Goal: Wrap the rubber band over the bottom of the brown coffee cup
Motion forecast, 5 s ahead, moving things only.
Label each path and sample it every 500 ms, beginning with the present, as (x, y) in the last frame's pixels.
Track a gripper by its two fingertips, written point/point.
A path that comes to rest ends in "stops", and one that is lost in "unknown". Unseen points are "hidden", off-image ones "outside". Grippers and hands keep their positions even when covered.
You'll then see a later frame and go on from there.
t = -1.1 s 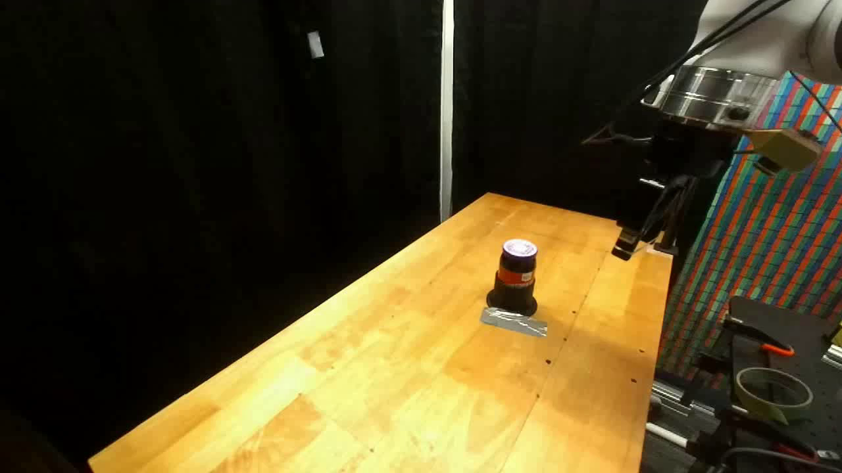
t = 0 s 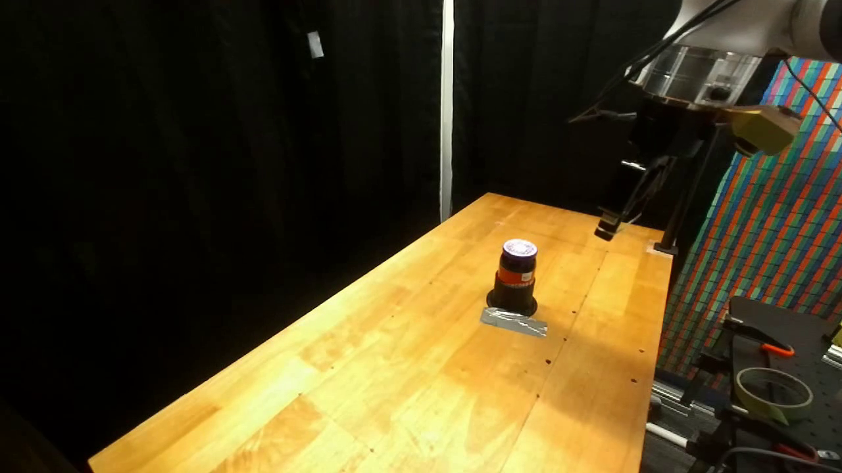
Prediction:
thin rubber band: (610, 226) (556, 228) (519, 231) (508, 233) (507, 239) (508, 246) (513, 246) (520, 245) (527, 251) (529, 264) (525, 267)
gripper: (627, 220)/(603, 238) (572, 205)/(547, 228) (520, 227)/(495, 248) (517, 226)/(493, 247) (520, 229)/(497, 250) (521, 237)/(498, 258) (523, 244)/(500, 265) (529, 239)/(505, 259) (545, 242)/(522, 263) (545, 263)/(517, 282) (544, 267)/(523, 278)

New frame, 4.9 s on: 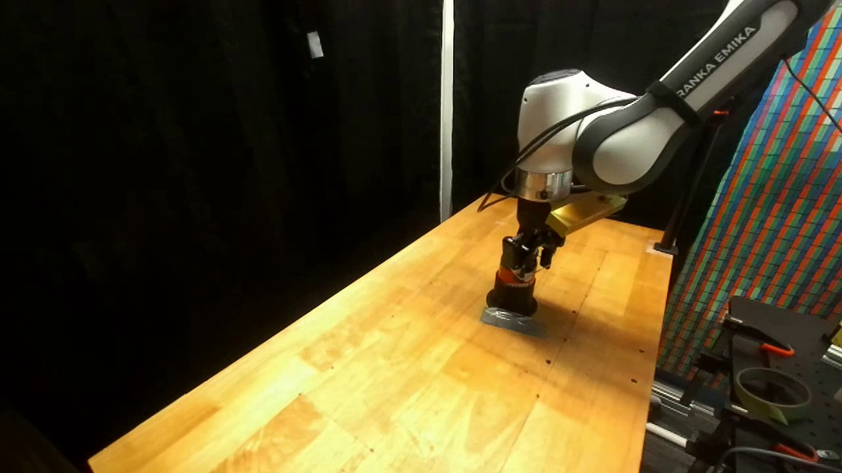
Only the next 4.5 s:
gripper: (544, 266)/(519, 280) (549, 267)/(542, 272) (554, 259)/(548, 262) (555, 264)/(551, 266) (554, 260)/(550, 261) (551, 253)/(547, 253) (551, 250)/(547, 250) (558, 253)/(554, 252) (556, 228)/(552, 227) (581, 258)/(561, 258)

